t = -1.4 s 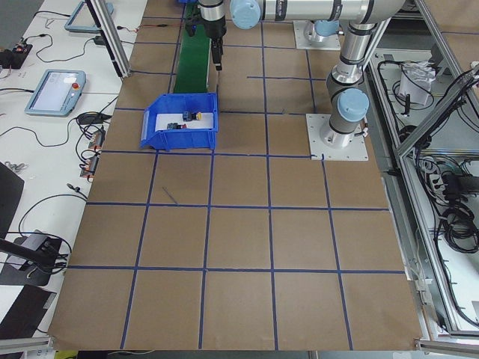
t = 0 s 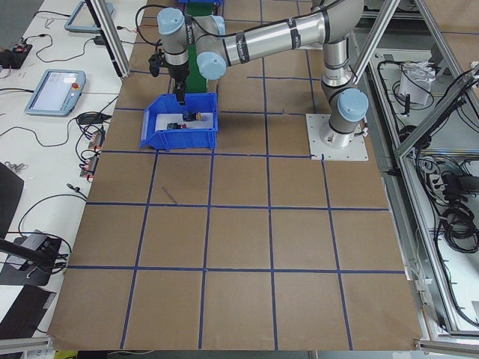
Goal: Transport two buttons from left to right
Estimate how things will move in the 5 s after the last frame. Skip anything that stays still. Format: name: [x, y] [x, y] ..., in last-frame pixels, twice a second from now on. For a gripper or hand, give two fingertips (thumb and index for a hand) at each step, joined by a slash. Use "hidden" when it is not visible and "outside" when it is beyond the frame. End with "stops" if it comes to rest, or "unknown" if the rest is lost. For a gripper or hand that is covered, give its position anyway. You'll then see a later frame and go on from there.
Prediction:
red-capped push button: [177, 126] [177, 126] [177, 126] [177, 126] [177, 126] [177, 126] [177, 126] [177, 118] [178, 99] [180, 80] [181, 72]
robot's left gripper: [183, 105]/[184, 88] [163, 116]/[167, 100] [163, 124]/[168, 108] [172, 128]/[176, 113] [173, 130]/[178, 114] [175, 133]/[180, 118] [175, 133]/[179, 122] [173, 124]/[175, 117] [180, 94]/[182, 86] [184, 73]/[185, 66] [178, 76]/[179, 70]

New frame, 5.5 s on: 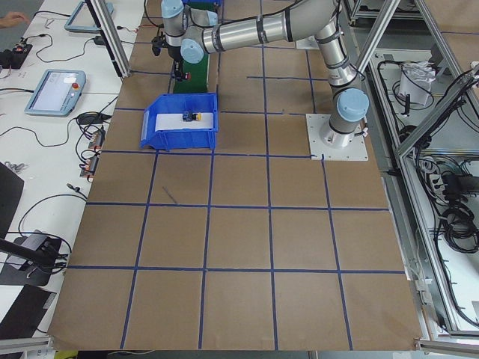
red-capped push button: [182, 76] [186, 76] [188, 77] [189, 77] [189, 75] [189, 73] [189, 71] [189, 69] [190, 68] stops
human hand: [24, 15]/[31, 19] [39, 16]/[45, 22] [46, 16]/[51, 21] [46, 14]/[52, 20] [45, 14]/[52, 19] [45, 14]/[52, 19] outside outside outside outside outside
robot's left gripper: [181, 81]/[182, 75] [185, 79]/[185, 73] [185, 77]/[184, 66] [177, 81]/[177, 67] [170, 92]/[171, 77] [168, 100]/[172, 85] [169, 95]/[173, 80] [170, 94]/[174, 79] [169, 96]/[171, 82] [173, 97]/[165, 83] [183, 102]/[168, 90]

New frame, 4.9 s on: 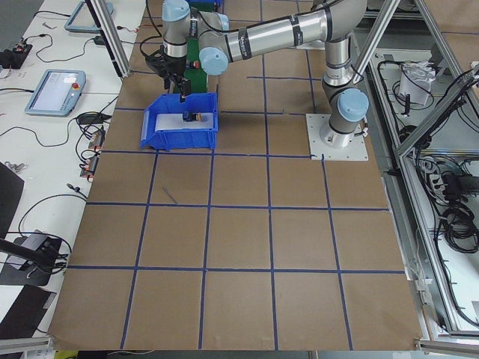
red-capped push button: [191, 64] hidden hidden hidden hidden hidden hidden [192, 51] stops
robot's left gripper: [180, 101]/[167, 89] [187, 101]/[169, 91] [193, 103]/[174, 95] [196, 106]/[177, 100] [199, 112]/[180, 107] [199, 115]/[181, 112] [197, 116]/[179, 114] stops
robot's right gripper: outside outside outside outside outside [215, 14]/[213, 5] [199, 24]/[199, 15] [185, 35]/[188, 27] [181, 45]/[185, 37] [183, 51]/[186, 43] [185, 53]/[186, 48]

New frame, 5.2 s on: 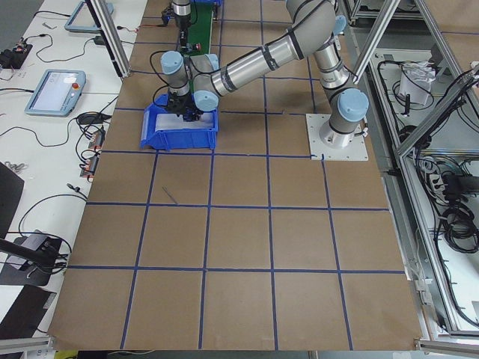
yellow-capped push button: [192, 117] [192, 117] [192, 117] [192, 117] [192, 117] [191, 112] [190, 107] [189, 101] [191, 83] [190, 68] [189, 58]
robot's left gripper: [198, 118]/[179, 116] [198, 118]/[180, 115] [201, 119]/[183, 116] [202, 119]/[184, 117] [202, 120]/[184, 118] [200, 119]/[184, 117] [198, 118]/[182, 115] [197, 107]/[181, 104] [200, 87]/[182, 82] [199, 67]/[182, 61] [195, 62]/[178, 56]
robot's right gripper: [185, 52]/[186, 47] [184, 24]/[183, 20] outside outside outside outside outside outside outside outside outside

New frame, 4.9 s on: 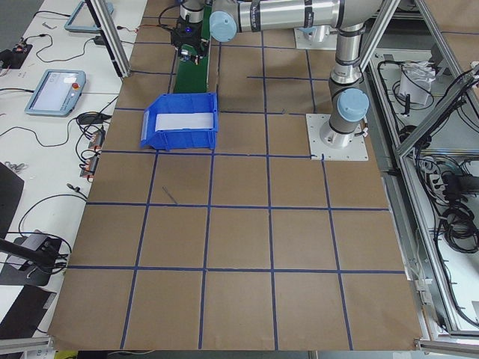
yellow-capped push button: [189, 57] [186, 62] [184, 68] [185, 75] [186, 81] [187, 82] [187, 81] [187, 79] [187, 77] stops
robot's left gripper: [195, 60]/[179, 55] [191, 68]/[175, 63] [190, 74]/[175, 69] [190, 78]/[175, 74] [192, 79]/[174, 73] [188, 76]/[171, 68] [185, 70]/[169, 59] [191, 67]/[174, 55] [195, 69]/[184, 56] [194, 64]/[193, 51] [200, 58]/[202, 45]

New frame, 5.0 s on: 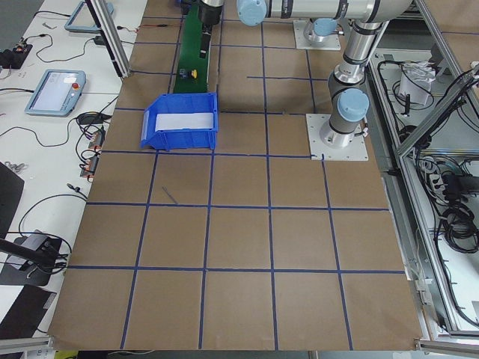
yellow-capped push button: [188, 73] [188, 72] [188, 71] [189, 69] [189, 67] [189, 66] [189, 64] [189, 63] [189, 61] [189, 57] [189, 52]
robot's left gripper: [201, 58]/[203, 44] [218, 53]/[219, 39] [238, 48]/[237, 34] [241, 52]/[240, 38] stops
robot's right gripper: outside outside outside outside [194, 5]/outside [192, 23]/[194, 14] [193, 38]/[196, 28] [187, 50]/[190, 39] [182, 59]/[185, 48] [182, 65]/[185, 54] [183, 62]/[184, 57]

